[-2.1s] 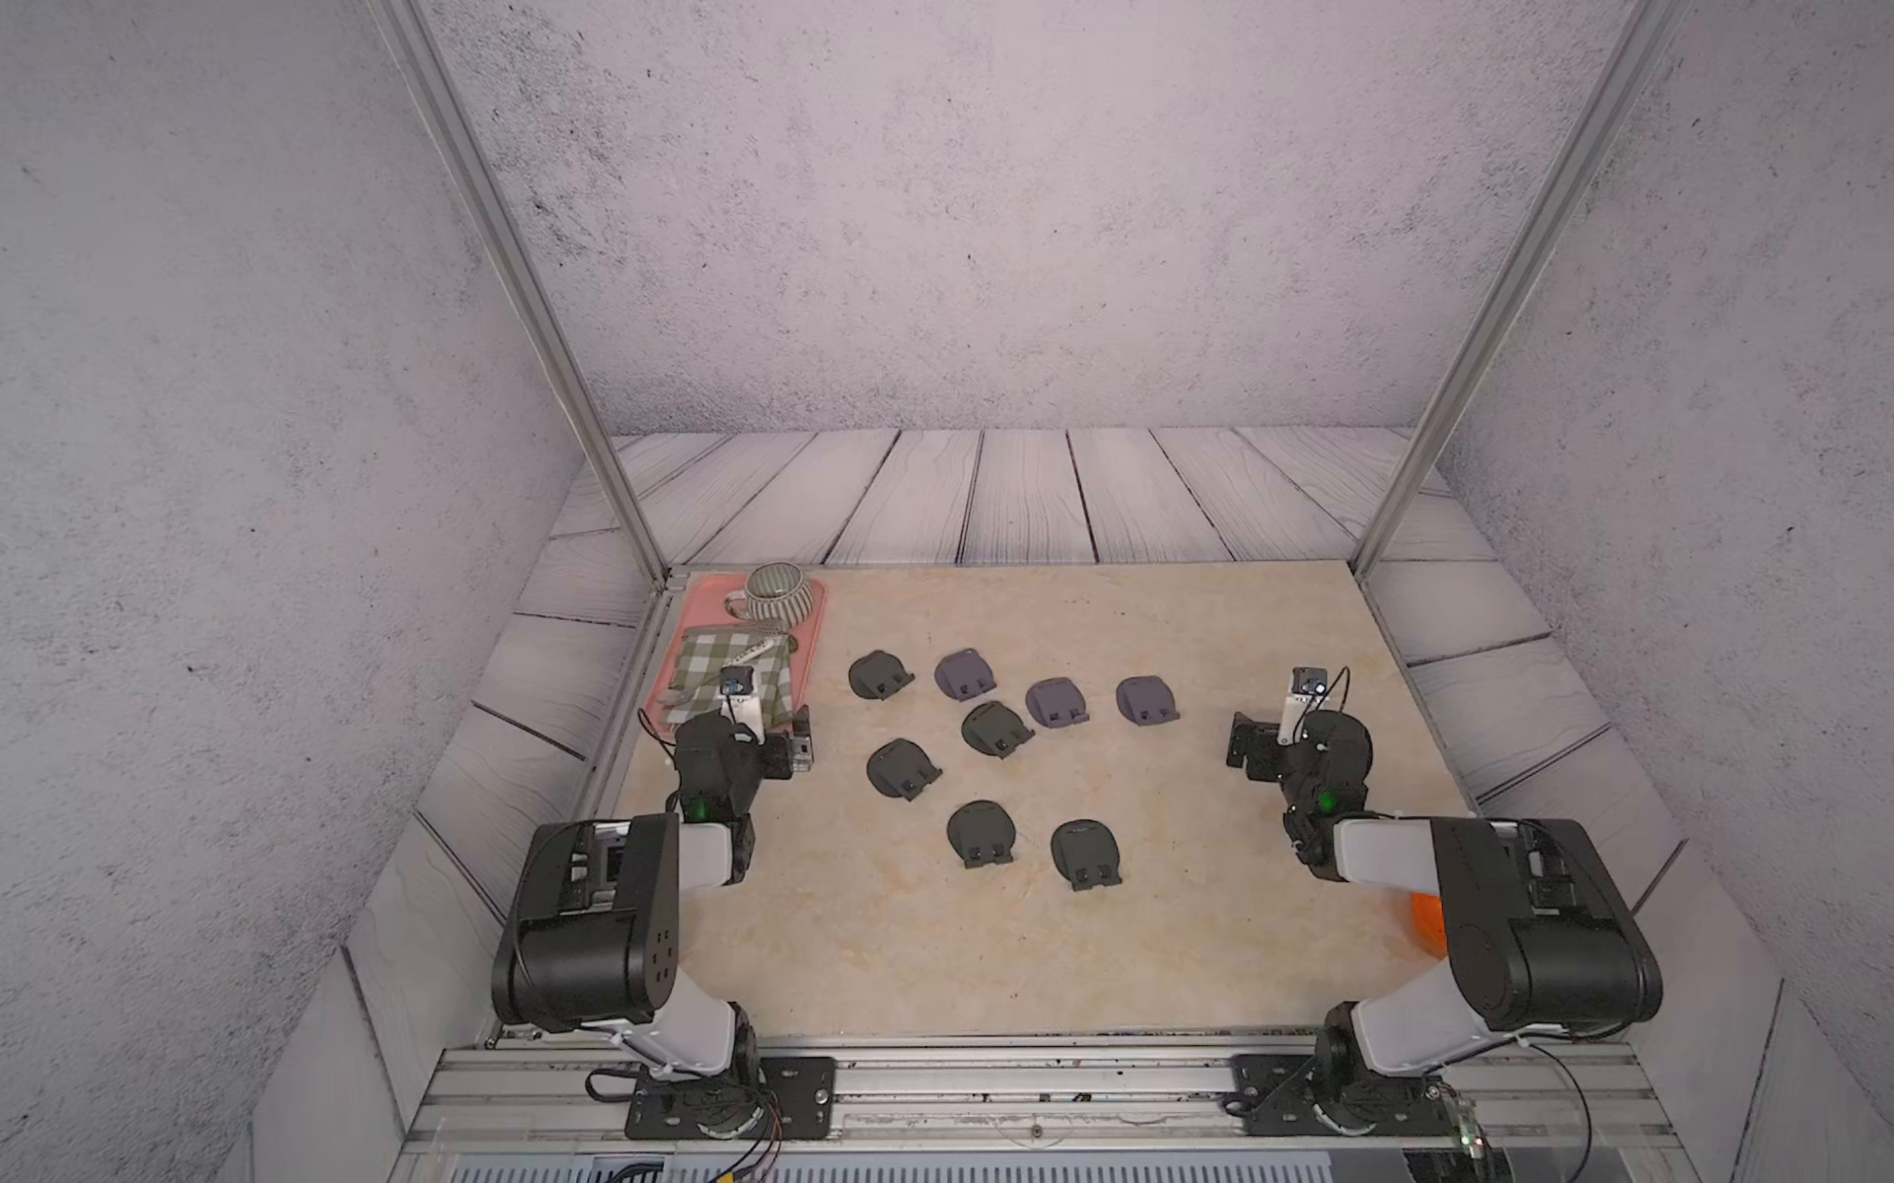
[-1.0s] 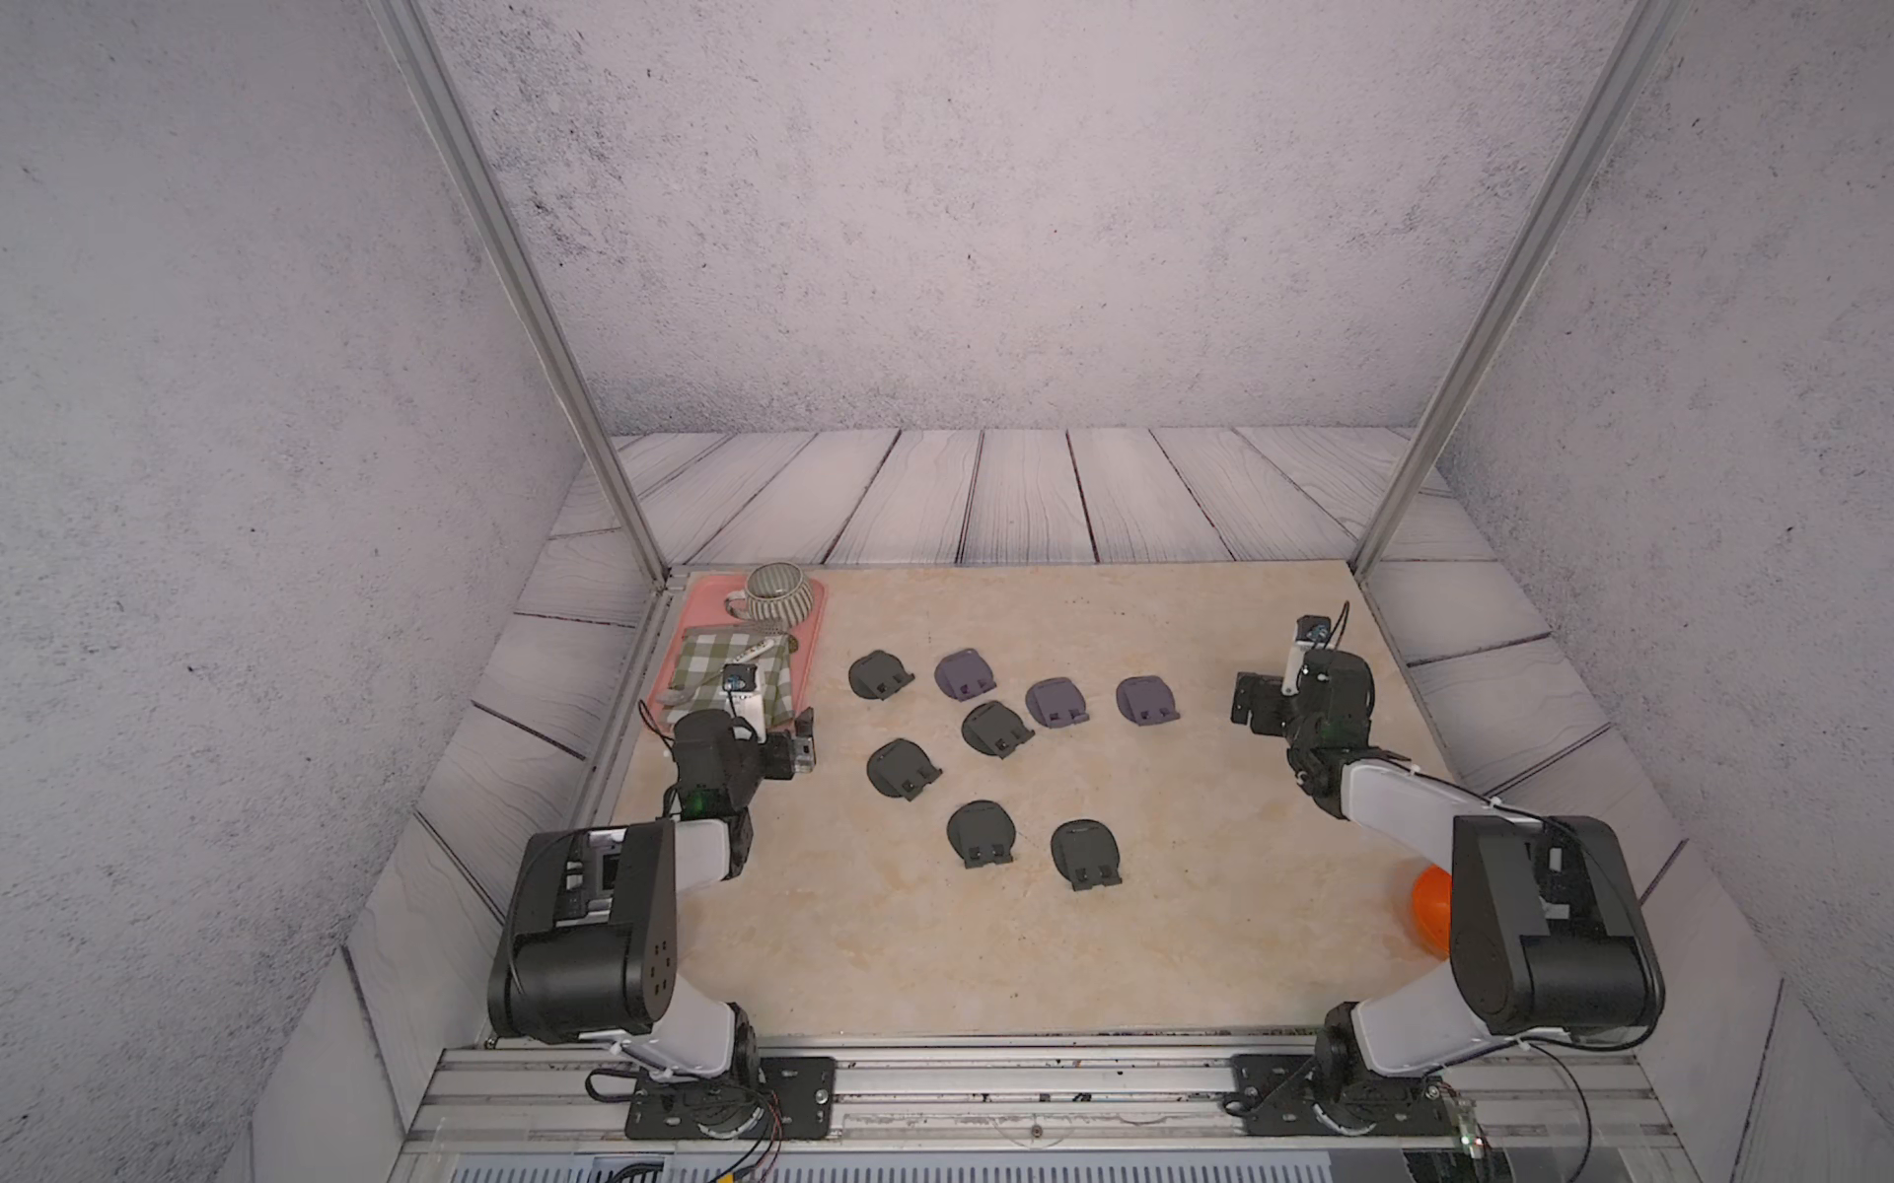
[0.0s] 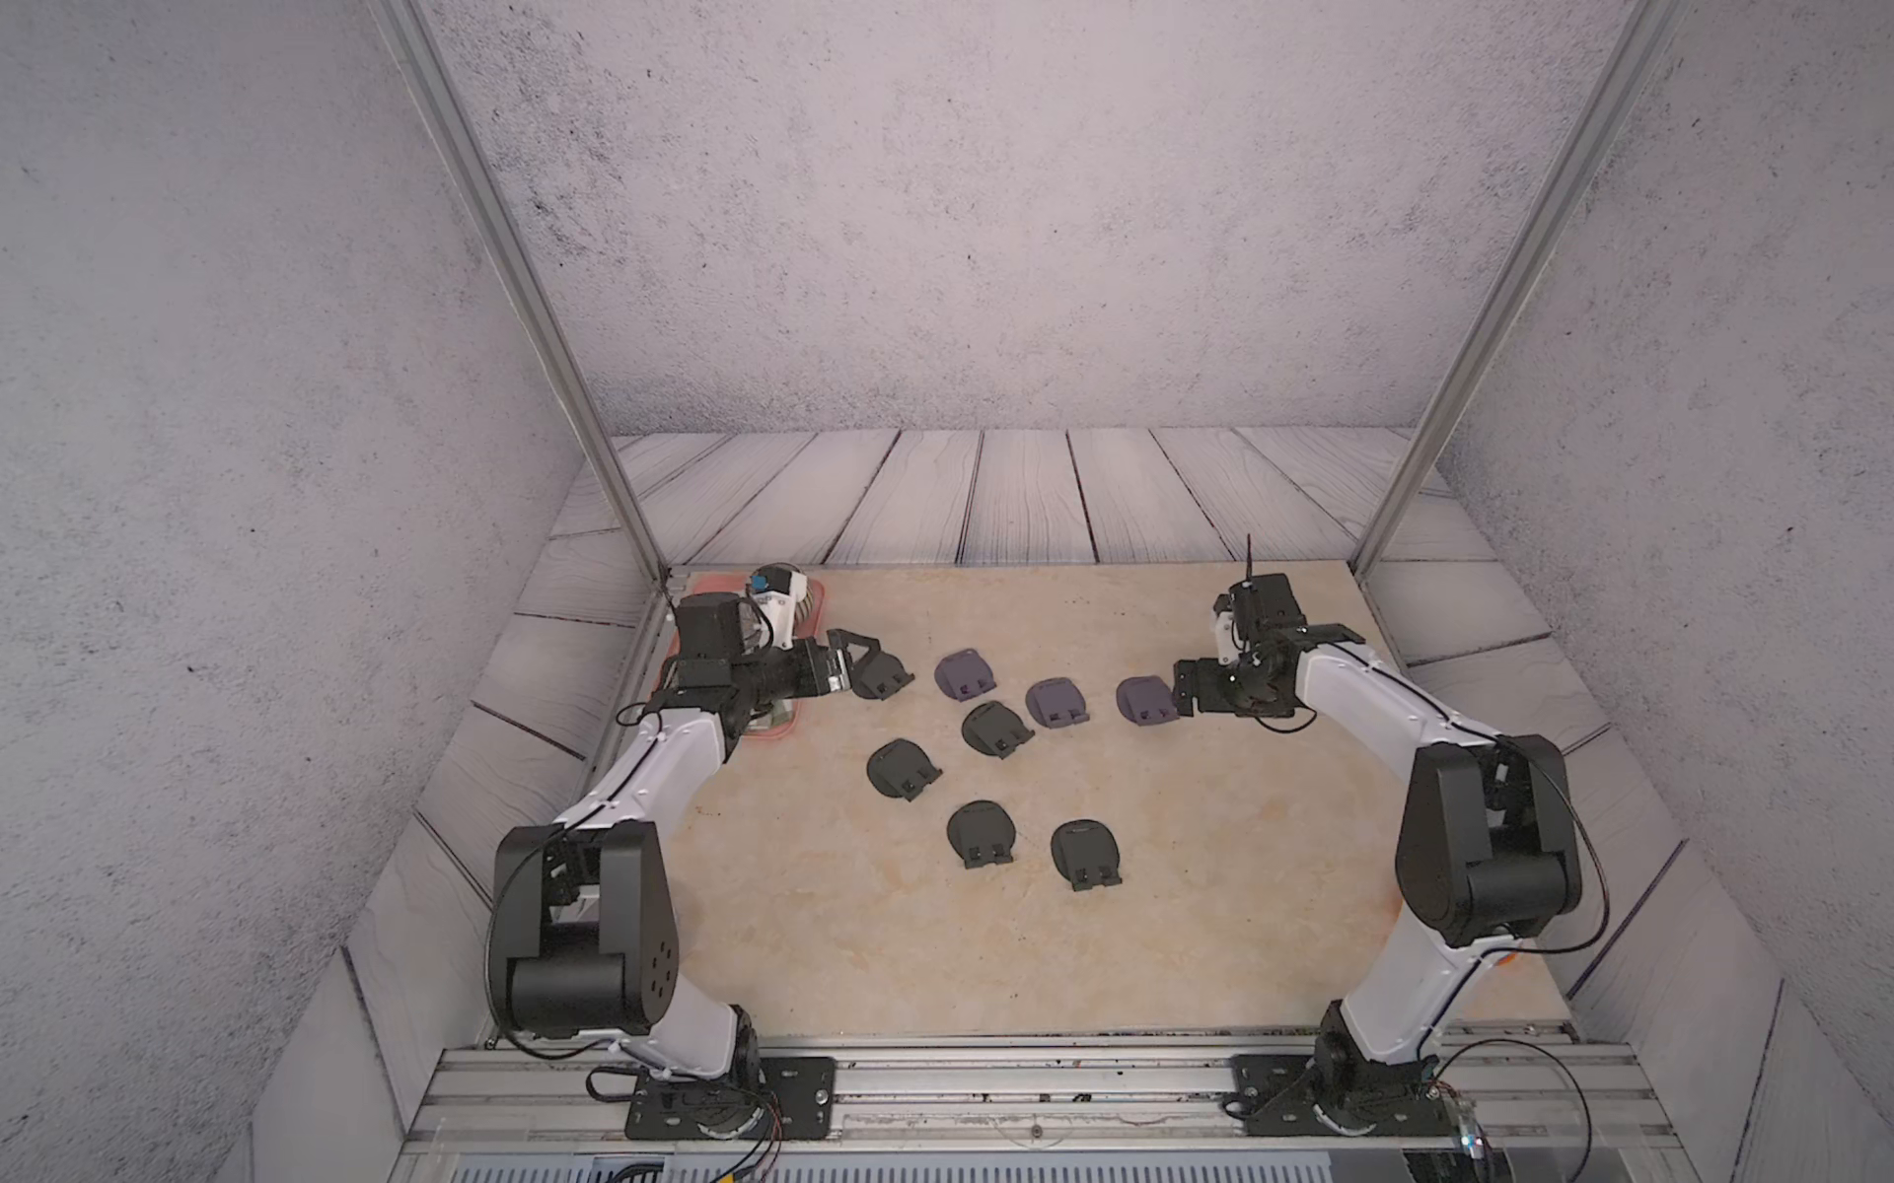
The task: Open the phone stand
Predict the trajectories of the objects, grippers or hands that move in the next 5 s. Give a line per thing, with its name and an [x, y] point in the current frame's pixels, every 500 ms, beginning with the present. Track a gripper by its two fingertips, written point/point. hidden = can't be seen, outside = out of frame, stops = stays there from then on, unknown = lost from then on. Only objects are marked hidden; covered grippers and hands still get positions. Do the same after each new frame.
purple folding phone stand: [1145, 701] [1145, 701] [1145, 701] [1145, 701] [1141, 698] [1135, 693] [1114, 697] [1091, 742] [1061, 753] [1056, 745] [1052, 738]
robot's left gripper: [829, 651]/[877, 644] [870, 649]/[908, 631] [918, 635]/[948, 621] [917, 661]/[958, 651] [901, 666]/[950, 663] [889, 679]/[946, 676] [892, 739]/[953, 730] [920, 768]/[964, 751] [971, 771]/[1012, 752] [986, 757]/[1024, 738] [1003, 743]/[1033, 727]
robot's right gripper: [1174, 700]/[1243, 702] [1149, 720]/[1214, 712] [1130, 716]/[1190, 705] [1130, 728]/[1183, 718] [1129, 716]/[1170, 709] [1128, 720]/[1167, 713] [1108, 722]/[1149, 715] [1085, 787]/[1128, 782] [1051, 780]/[1094, 773] [1040, 773]/[1083, 765] [1030, 770]/[1073, 760]

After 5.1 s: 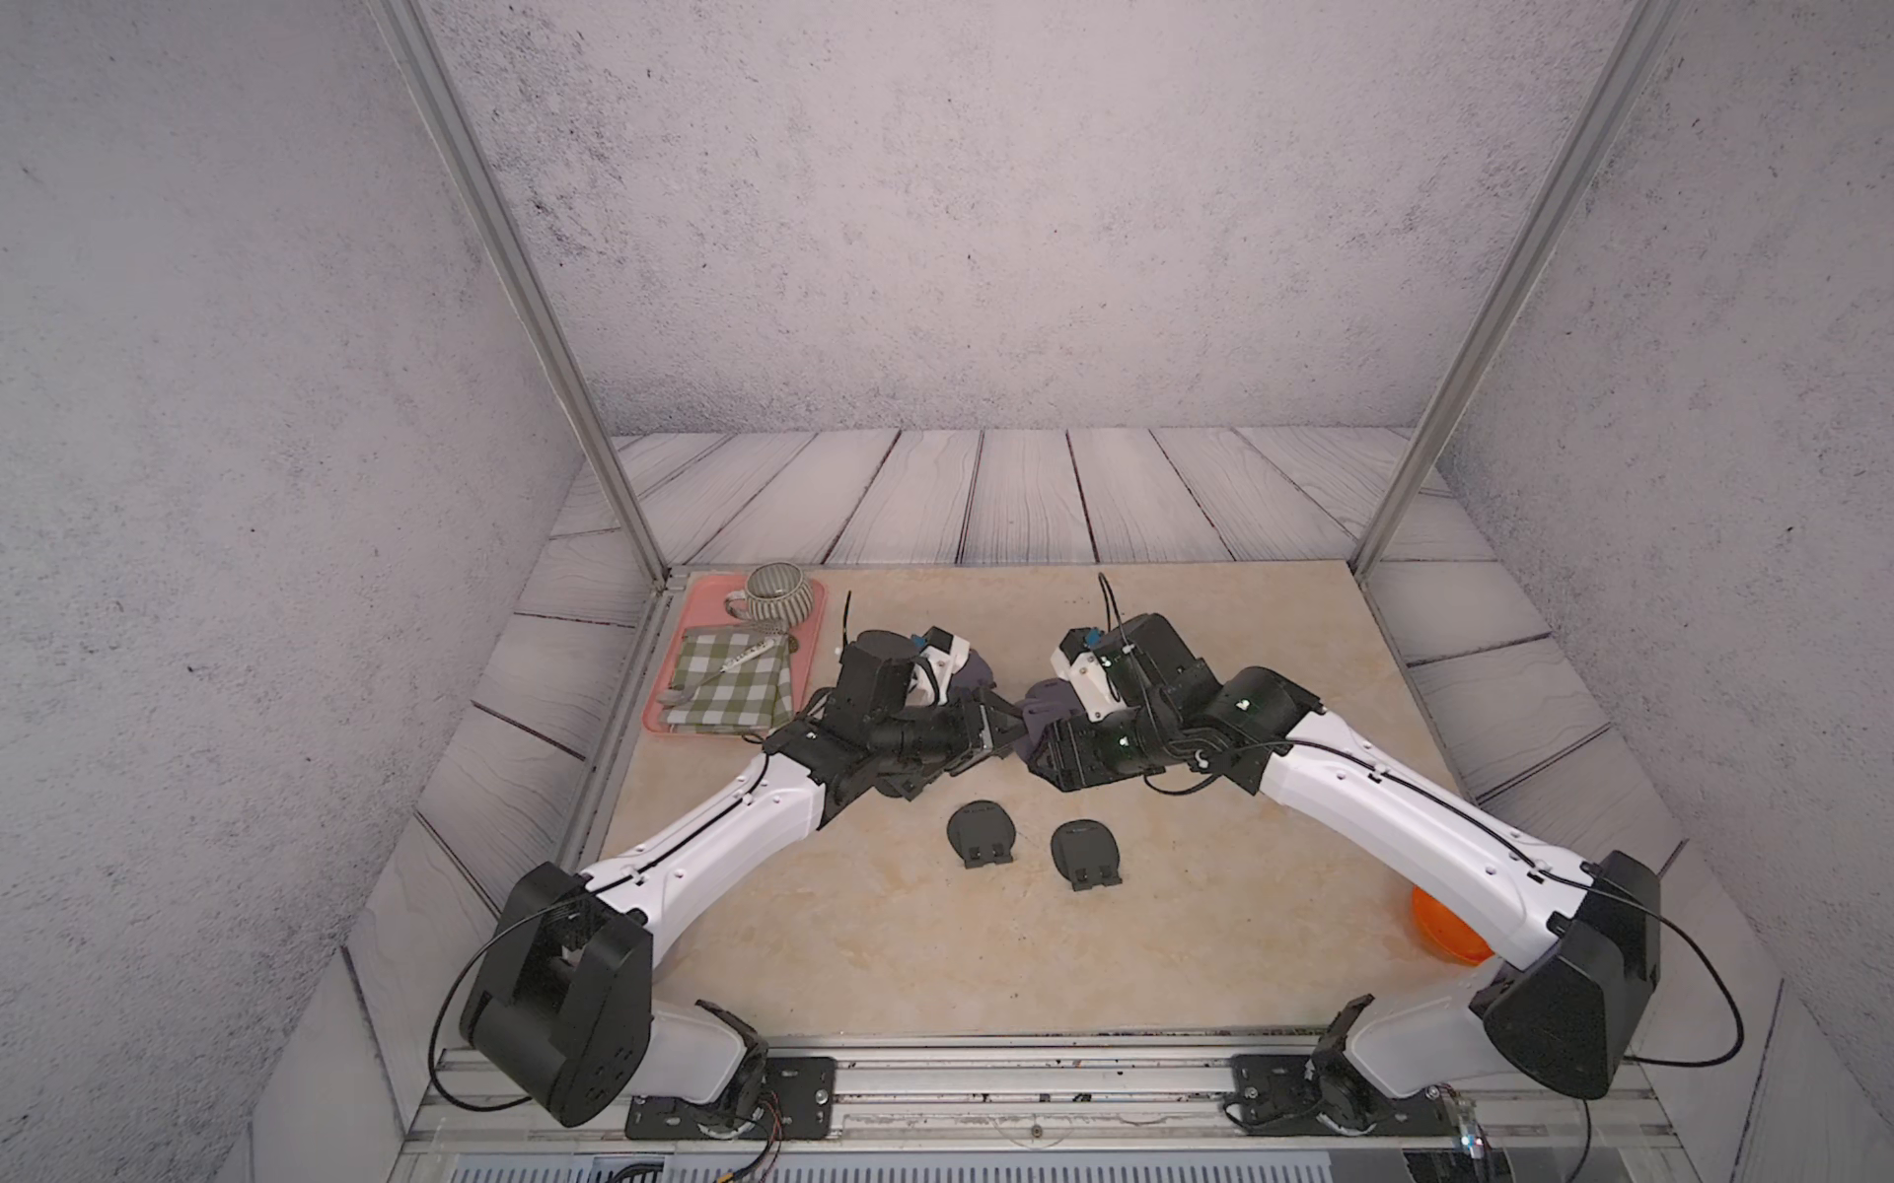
purple folding phone stand: [1051, 736] [1038, 722] [1019, 744] [1007, 778] [1009, 803] [1009, 804] [1009, 796] [1008, 775] [1007, 755] [1005, 740] [1002, 733]
robot's left gripper: [1013, 737]/[1035, 723] [1032, 722]/[1034, 720] [992, 738]/[996, 739] [973, 781]/[977, 782] [990, 785]/[993, 785] [992, 785]/[995, 786] [990, 780]/[993, 780] [978, 754]/[981, 753] [973, 738]/[976, 736] [984, 726]/[986, 724] [983, 717]/[984, 715]
robot's right gripper: [1030, 764]/[1073, 755] [1025, 758]/[1070, 748] [1010, 774]/[1051, 758] [992, 777]/[1055, 750] [980, 776]/[1041, 750] [980, 784]/[1024, 767] [987, 777]/[1024, 763] [997, 734]/[1037, 720] [994, 733]/[1061, 709] [997, 738]/[1051, 720] [998, 723]/[1042, 708]

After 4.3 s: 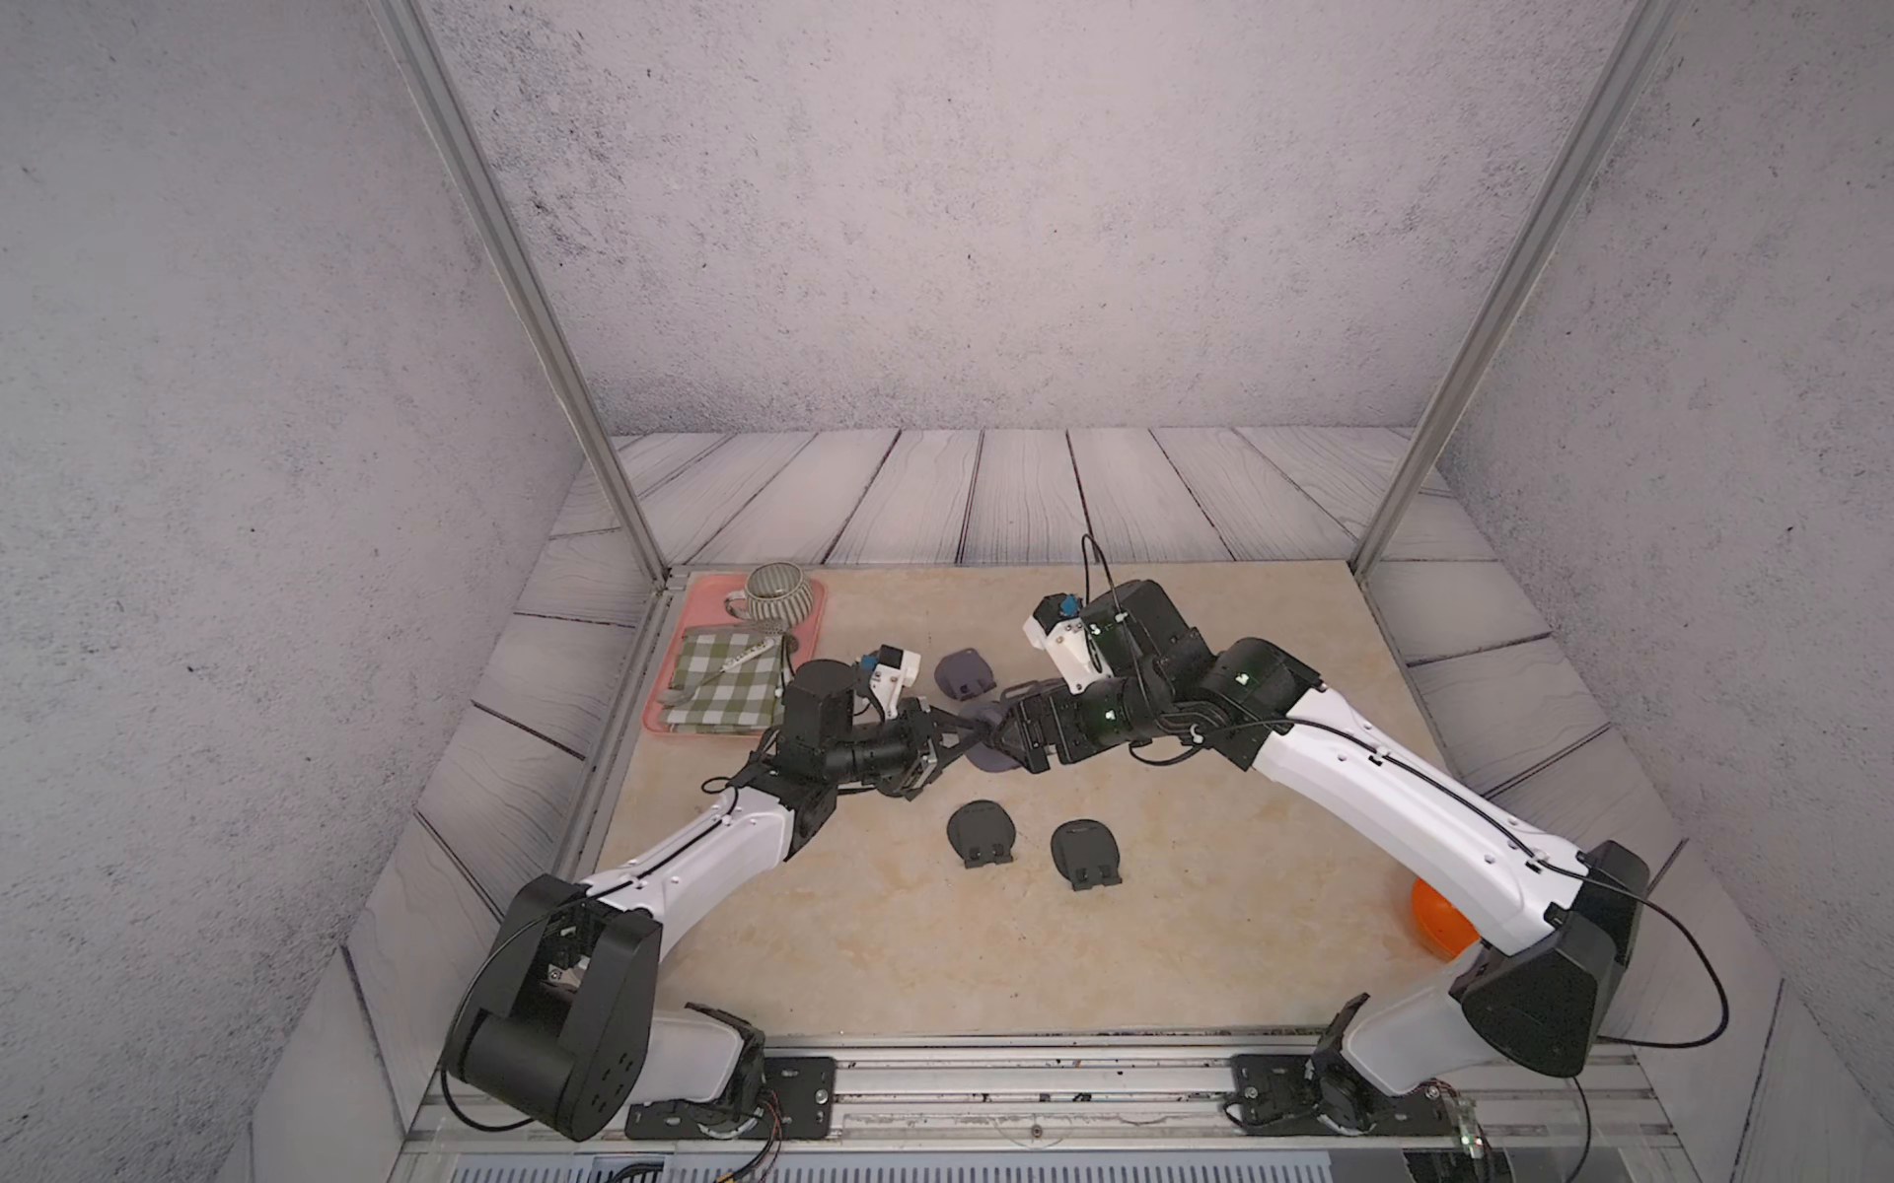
purple folding phone stand: [1006, 742] [1003, 736] [1000, 730] [1007, 723] [1056, 712] [1105, 702] [1132, 703] [1138, 712] stops
robot's left gripper: [982, 731]/[984, 729] [982, 722]/[983, 719] [987, 717]/[988, 714] [985, 722]/[993, 710] [926, 766]/[972, 732] [891, 791]/[948, 764] [889, 805]/[947, 779] [894, 810]/[951, 783] stops
robot's right gripper: [995, 740]/[1059, 718] [1003, 729]/[1041, 716] [987, 721]/[1050, 698] [998, 717]/[1041, 700] [1052, 696]/[1097, 680] [1105, 697]/[1149, 686] [1112, 702]/[1154, 693] [1126, 714]/[1167, 708] [1115, 708]/[1181, 699] [1108, 639]/[1175, 630] [1065, 652]/[1127, 638]

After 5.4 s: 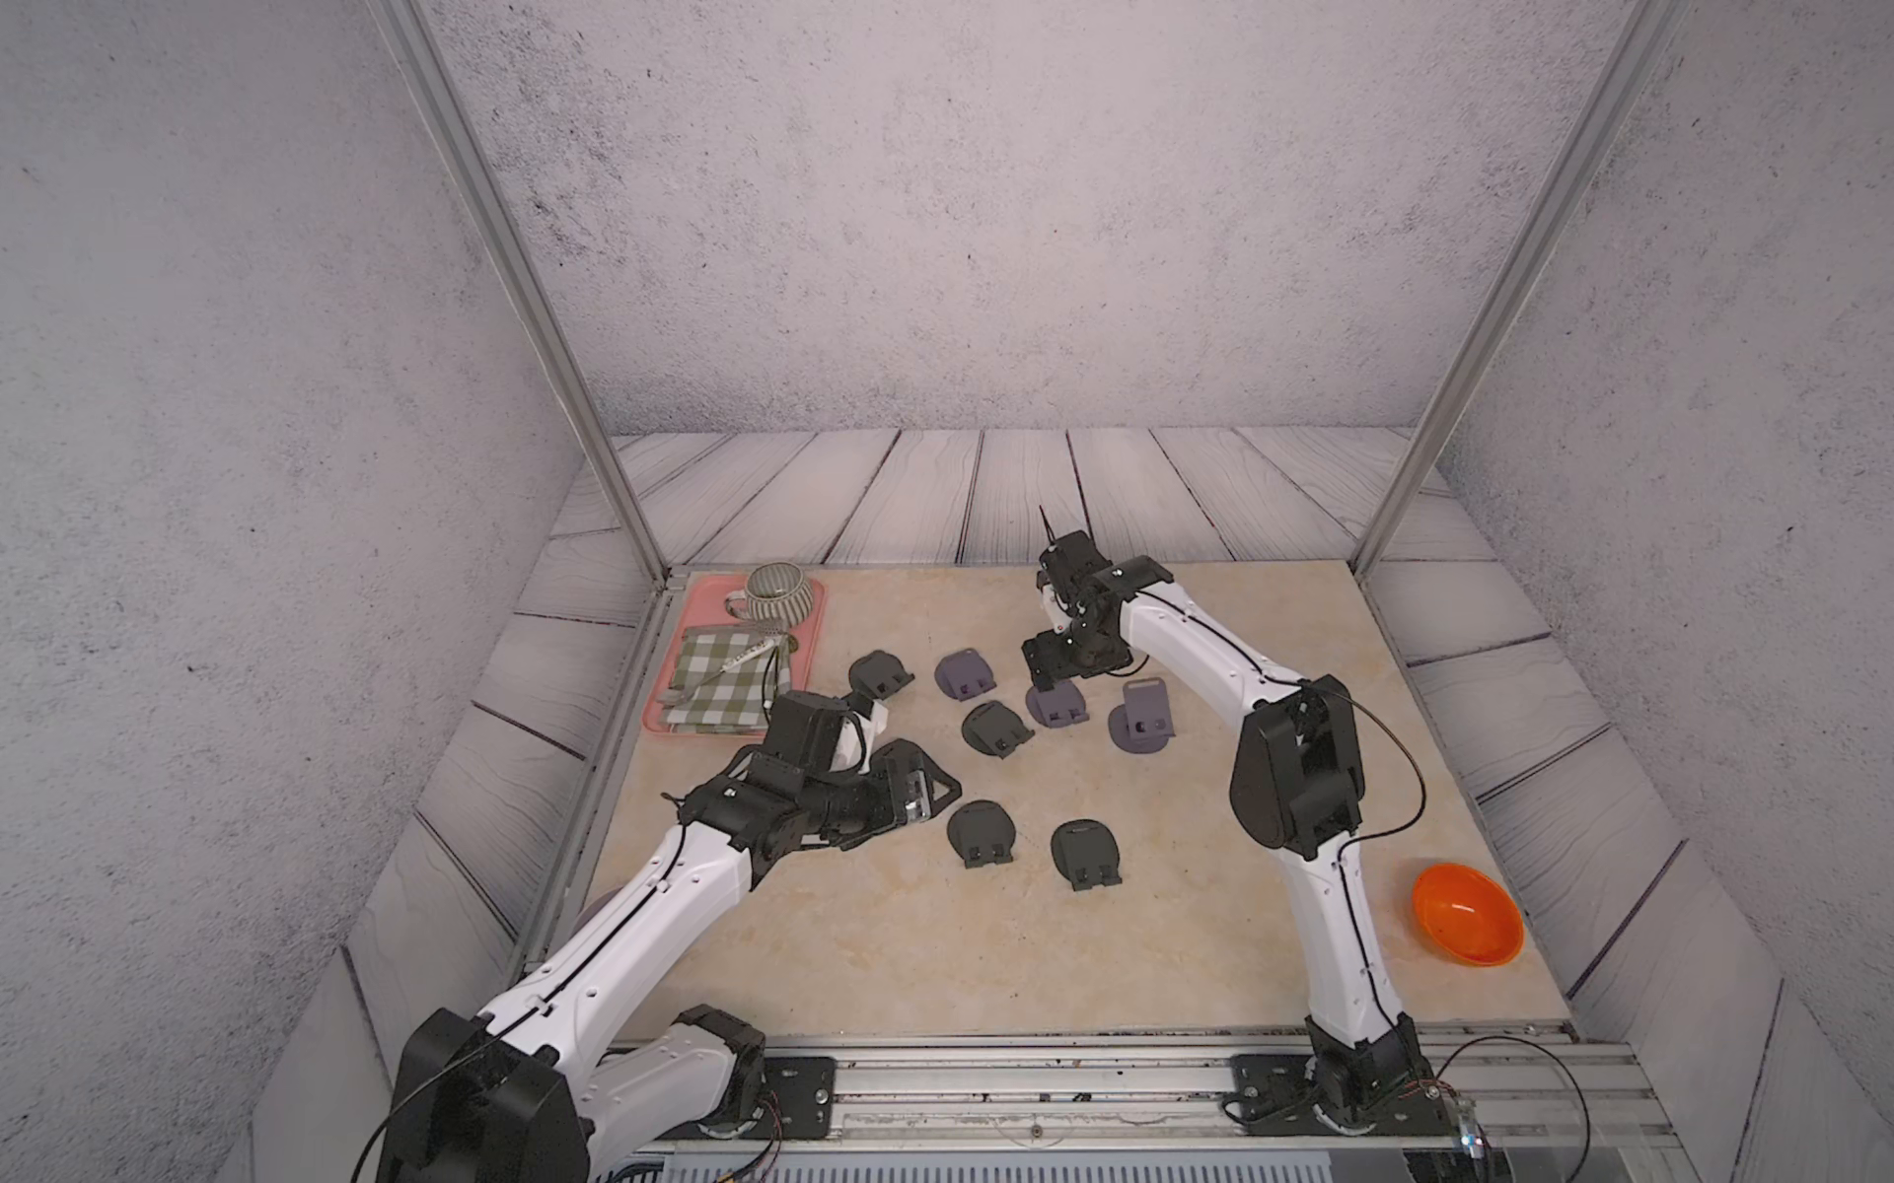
purple folding phone stand: [1056, 701] [1056, 701] [1055, 701] [1054, 701] [1046, 664] [1045, 683] [1064, 696] [1063, 703] [1050, 714] [1033, 722] [1015, 731]
robot's left gripper: [902, 813]/[959, 790] [902, 816]/[960, 792] [905, 814]/[963, 791] [906, 813]/[964, 790] [911, 790]/[968, 768] [912, 781]/[971, 759] [939, 765]/[989, 745] [961, 740]/[1002, 719] [959, 746]/[1000, 723] [964, 745]/[1002, 722] [983, 736]/[1001, 720]
robot's right gripper: [1038, 680]/[1093, 665] [1038, 711]/[1092, 695] [1046, 727]/[1089, 713] [1049, 725]/[1085, 713] [1043, 692]/[1082, 682] [1040, 717]/[1081, 705] [1067, 731]/[1110, 722] [1063, 738]/[1103, 730] [1048, 756]/[1087, 749] [1025, 783]/[1067, 771] [1014, 771]/[1057, 757]

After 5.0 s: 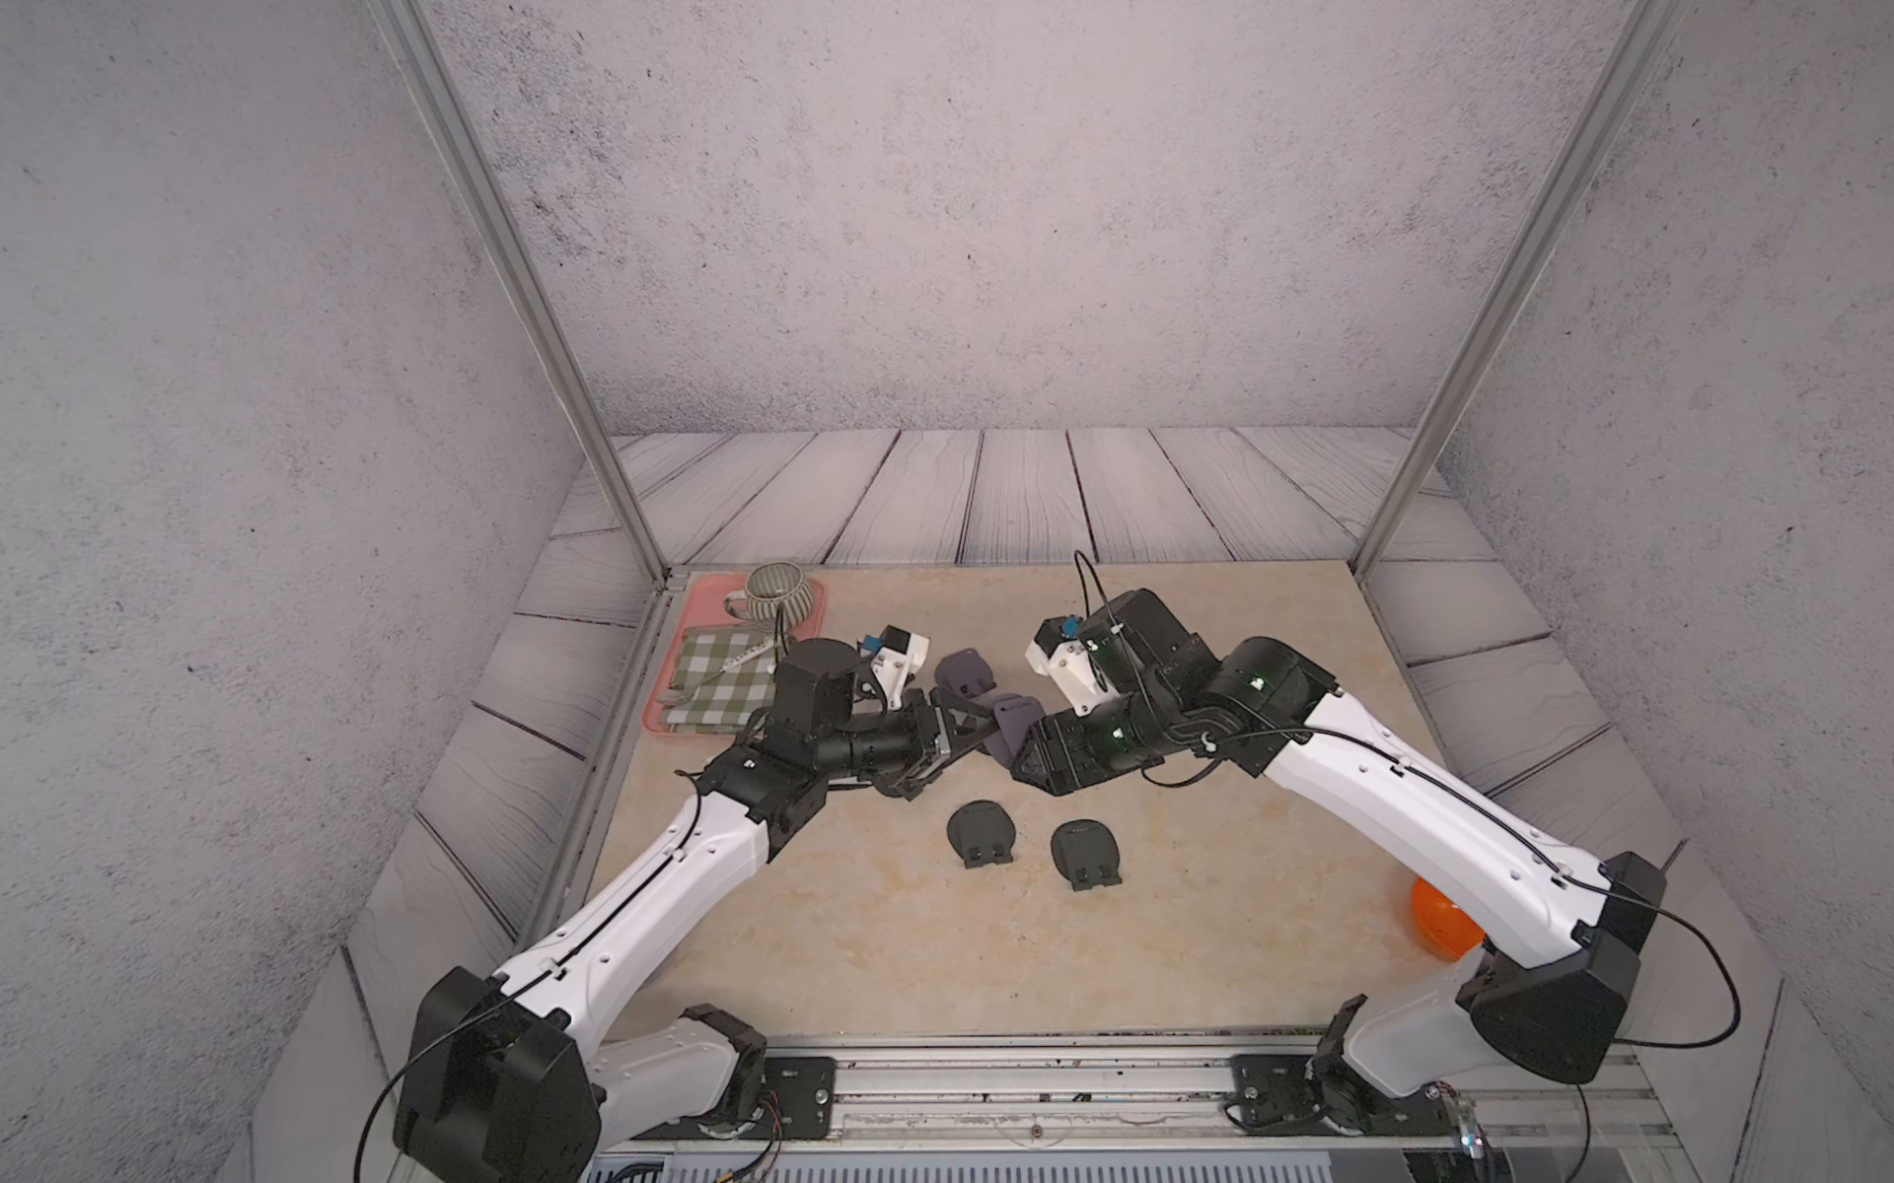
purple folding phone stand: [1015, 731] [1013, 733] [1000, 760] [974, 784] [965, 810] [965, 820] [965, 825] [962, 822] [977, 807] [988, 794] [996, 785]
robot's left gripper: [983, 736]/[1001, 720] [1006, 723]/[1006, 723] [977, 749]/[978, 749] [949, 767]/[950, 767] [938, 790]/[939, 791] [937, 802]/[938, 802] [935, 805]/[936, 805] [930, 802]/[931, 802] [940, 786]/[941, 786] [955, 772]/[955, 772] [957, 769]/[958, 769]
robot's right gripper: [1014, 771]/[1057, 757] [1021, 774]/[1064, 757] [1009, 799]/[1049, 780] [990, 815]/[1028, 795] [974, 802]/[1033, 767] [949, 812]/[1008, 774] [934, 818]/[985, 785] [931, 810]/[970, 786] [943, 789]/[984, 764] [962, 762]/[1005, 735] [977, 747]/[1021, 722]

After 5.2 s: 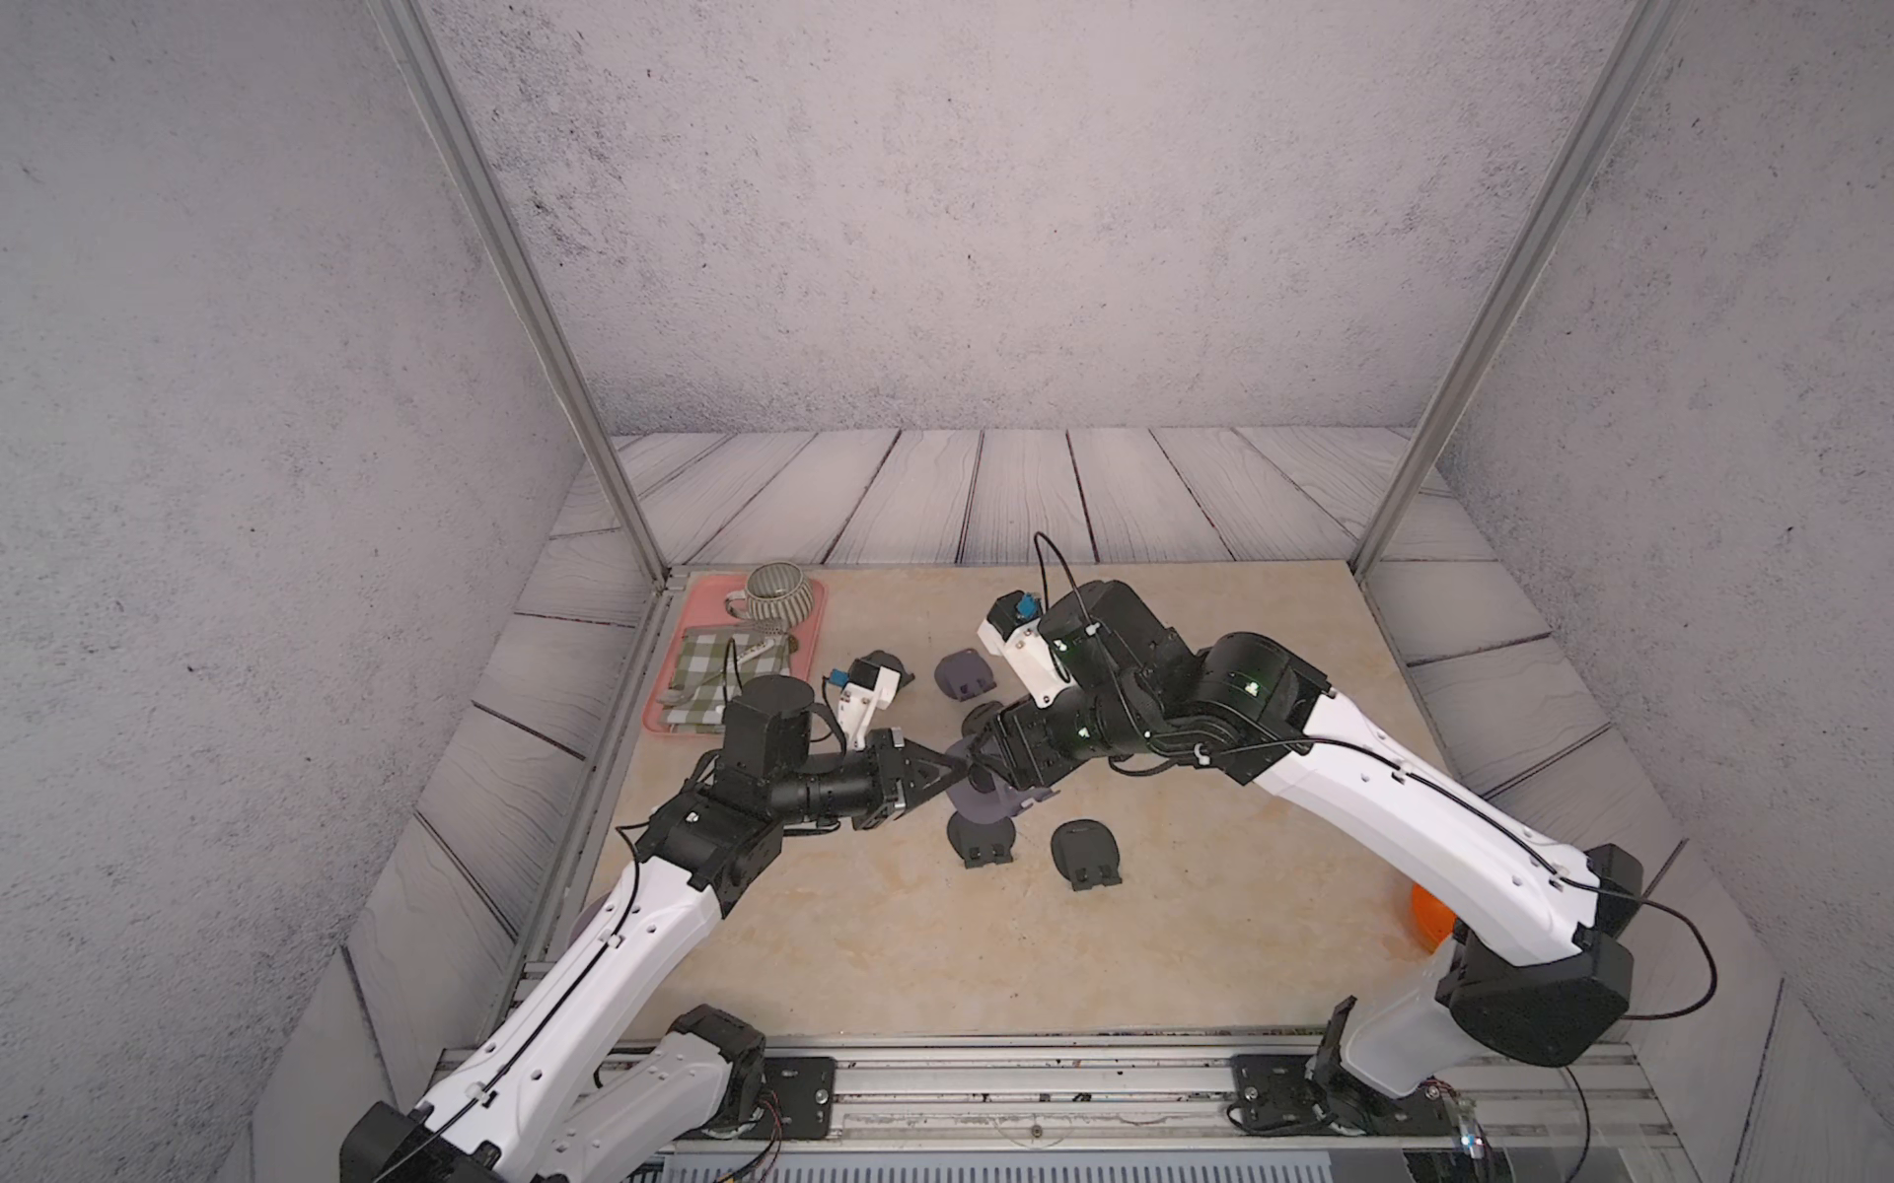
purple folding phone stand: [997, 784] [1000, 781] [1011, 758] [1049, 719] [1077, 697] [1075, 709] stops
robot's left gripper: [959, 770]/[960, 770] [961, 770]/[962, 770] [921, 776]/[963, 744] [855, 821]/[920, 792] [839, 842]/[907, 818] [837, 845]/[906, 822] [838, 853]/[907, 829] [834, 864]/[903, 839] [832, 871]/[900, 843] [830, 891]/[895, 860] [838, 894]/[904, 867]
robot's right gripper: [979, 745]/[1024, 720] [982, 744]/[1027, 719] [982, 720]/[1028, 693] [1028, 683]/[1075, 662] [1048, 670]/[1093, 654] [1044, 687]/[1086, 674] [1055, 695]/[1096, 685] [1045, 697]/[1097, 687] [1039, 694]/[1104, 681] [1054, 672]/[1125, 658] [1076, 767]/[1149, 748]

